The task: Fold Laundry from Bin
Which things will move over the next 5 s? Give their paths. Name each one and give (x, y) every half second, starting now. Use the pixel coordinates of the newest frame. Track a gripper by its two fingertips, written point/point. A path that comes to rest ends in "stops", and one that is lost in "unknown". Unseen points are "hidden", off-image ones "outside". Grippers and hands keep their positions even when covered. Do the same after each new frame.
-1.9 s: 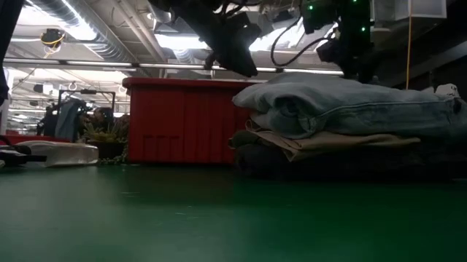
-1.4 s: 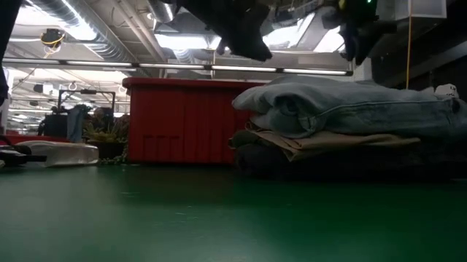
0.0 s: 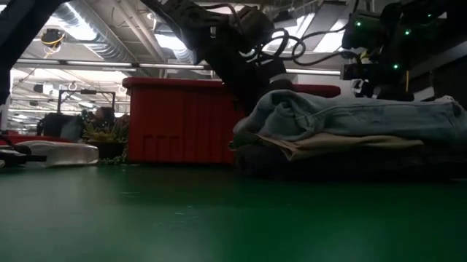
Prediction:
left gripper: (257, 125)/(276, 116) (259, 107)/(278, 102) (259, 110)/(277, 104) (257, 126)/(275, 118) (256, 120)/(273, 113) (252, 125)/(268, 118) (250, 134)/(266, 127) (252, 121)/(271, 115) (257, 107)/(278, 102) (259, 121)/(281, 116) (265, 109)/(284, 105)
right gripper: (364, 111)/(379, 112) (352, 92)/(360, 95) (353, 95)/(361, 98) (364, 112)/(375, 114) (365, 108)/(376, 111) (374, 112)/(385, 114) (381, 117)/(394, 119) (367, 107)/(378, 110) (352, 100)/(361, 104) (362, 111)/(373, 114) (362, 104)/(371, 106)

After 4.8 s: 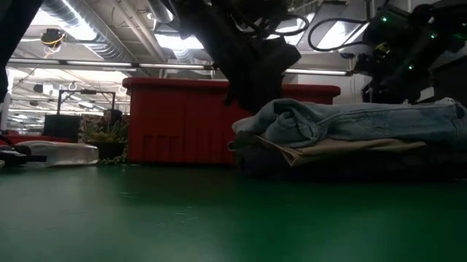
folded light blue jeans: (352, 124) (352, 120) (352, 121) (353, 126) (353, 133) (352, 130) (351, 128) stops
left gripper: (258, 125)/(279, 120) (276, 85)/(291, 82) (300, 75)/(315, 65) (294, 116)/(318, 111) (284, 129)/(309, 127) (258, 116)/(278, 113) (232, 103)/(248, 100) (216, 108)/(227, 104) (213, 140)/(222, 136) (226, 150)/(236, 146) (229, 158)/(239, 152)
right gripper: (362, 113)/(372, 115) (362, 91)/(370, 93) (378, 93)/(390, 88) (391, 110)/(404, 111) (393, 123)/(406, 124) (390, 103)/(401, 105) (387, 83)/(395, 86) (392, 78)/(400, 81) (409, 96)/(419, 98) stops

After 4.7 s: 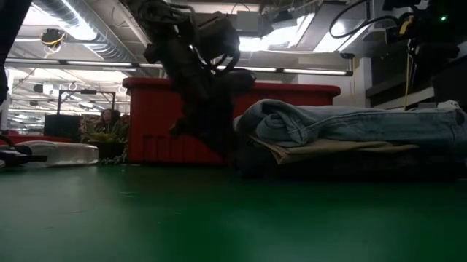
folded light blue jeans: (351, 126) (351, 126) (351, 126) (351, 126) (352, 126) (355, 125) (357, 125) (347, 124) (330, 123) (312, 121) (304, 120)
folded tan trousers: (333, 149) (333, 149) (333, 149) (333, 149) (334, 149) (336, 149) (338, 148) (325, 148) (300, 147) (273, 147) (265, 146)
folded black jeans: (350, 164) (350, 164) (350, 164) (350, 164) (350, 164) (351, 164) (352, 164) (342, 164) (322, 165) (298, 165) (292, 165)
left gripper: (228, 158)/(239, 151) (229, 159)/(239, 152) (229, 159)/(239, 152) (230, 159)/(240, 152) (230, 160)/(243, 150) (233, 166)/(251, 151) (237, 168)/(252, 156) (224, 164)/(235, 156) (197, 162)/(208, 156) (168, 163)/(179, 156) (160, 163)/(172, 156)
right gripper: (410, 98)/(420, 99) (410, 98)/(420, 99) (410, 98)/(420, 99) (410, 98)/(420, 99) (410, 98)/(420, 99) (410, 98)/(420, 99) (409, 98)/(419, 99) (408, 98)/(418, 99) (404, 103)/(416, 108) (399, 111)/(413, 124) (388, 119)/(403, 137)

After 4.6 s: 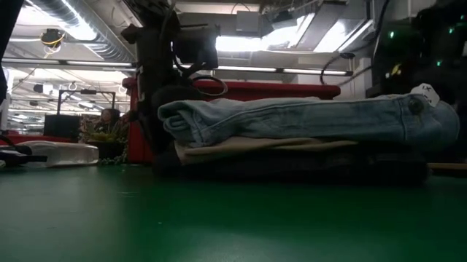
folded light blue jeans: (308, 121) (303, 119) (298, 118) (286, 116) (282, 116) (274, 115) (266, 111) (260, 99) (253, 87) (256, 75) (255, 77)
folded tan trousers: (267, 147) (265, 146) (263, 145) (252, 144) (248, 143) (241, 143) (235, 141) (232, 135) (230, 128) (236, 122) (235, 123)
folded black jeans: (293, 165) (291, 165) (289, 164) (279, 164) (277, 164) (270, 163) (263, 162) (258, 158) (253, 154) stops
left gripper: (162, 163)/(174, 156) (159, 163)/(171, 156) (157, 163)/(169, 156) (147, 162)/(160, 155) (144, 162)/(158, 155) (140, 160)/(153, 154) (137, 157)/(150, 151) (141, 147)/(154, 141) (145, 137)/(158, 131) (155, 126)/(168, 120) (152, 131)/(171, 124)
right gripper: (398, 113)/(412, 127) (386, 120)/(400, 139) (374, 127)/(388, 151) (366, 127)/(381, 153) (363, 127)/(378, 153) (356, 131)/(367, 149) (349, 131)/(357, 143) (344, 118)/(351, 129) (339, 105)/(346, 116) (336, 98)/(343, 109) (336, 99)/(343, 110)

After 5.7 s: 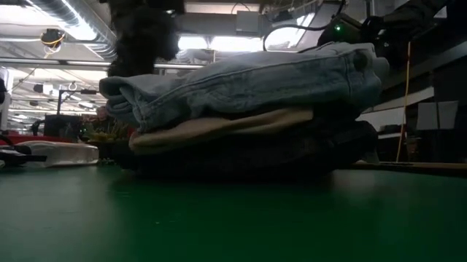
folded light blue jeans: (247, 86) (245, 87) (244, 87) (243, 87) (243, 87) (244, 88) (247, 89) (248, 89) (254, 92) (270, 101) (269, 101)
folded tan trousers: (223, 128) (220, 128) (219, 128) (218, 128) (218, 128) (219, 129) (223, 130) (225, 130) (228, 131) (234, 136) (234, 135)
folded black jeans: (247, 153) (246, 153) (245, 153) (244, 153) (244, 153) (245, 153) (248, 154) (250, 154) (253, 156) (260, 162) (260, 161)
left gripper: (128, 137)/(161, 121) (110, 155)/(140, 128) (112, 162)/(146, 133) (115, 162)/(147, 134) (118, 165)/(148, 134) (121, 166)/(149, 135) (131, 170)/(154, 143) (135, 170)/(151, 152) (137, 170)/(149, 159) stops
right gripper: (336, 102)/(344, 113) (336, 102)/(344, 113) (336, 102)/(344, 113) (336, 102)/(344, 113) (336, 102)/(344, 113) (337, 103)/(344, 114) (338, 104)/(345, 115) (339, 104)/(346, 115) (343, 110)/(352, 123) (357, 127)/(370, 147) (359, 131)/(373, 156)

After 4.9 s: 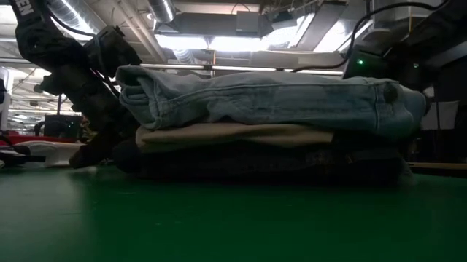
folded light blue jeans: (271, 101) (262, 99) (254, 99) (240, 81) (237, 48) (248, 31) (258, 14) (266, 0) hidden hidden hidden
folded tan trousers: (235, 135) (231, 134) (227, 134) (223, 118) (227, 83) (242, 56) (257, 28) (269, 6) (269, 5) hidden hidden
folded black jeans: (260, 162) (259, 161) (256, 161) (250, 152) (250, 133) (253, 108) (256, 82) (258, 61) (257, 56) (251, 49) (247, 36)
left gripper: (136, 170)/(149, 159) (135, 170)/(147, 159) (132, 170)/(145, 158) (139, 156)/(150, 145) (153, 118)/(163, 108) (168, 88)/(177, 78) (182, 59)/(191, 49) (195, 34)/(203, 25) (202, 30)/(210, 20) (206, 26)/(213, 17) (208, 15)/(215, 7)
right gripper: (360, 131)/(375, 156) (352, 132)/(364, 155) (346, 137)/(354, 151) (336, 119)/(343, 131) (323, 82)/(331, 93) (323, 63)/(331, 74) (323, 45)/(331, 56) (322, 29)/(329, 39) (316, 21)/(324, 31) (311, 15)/(318, 25) (308, 6)/(315, 15)

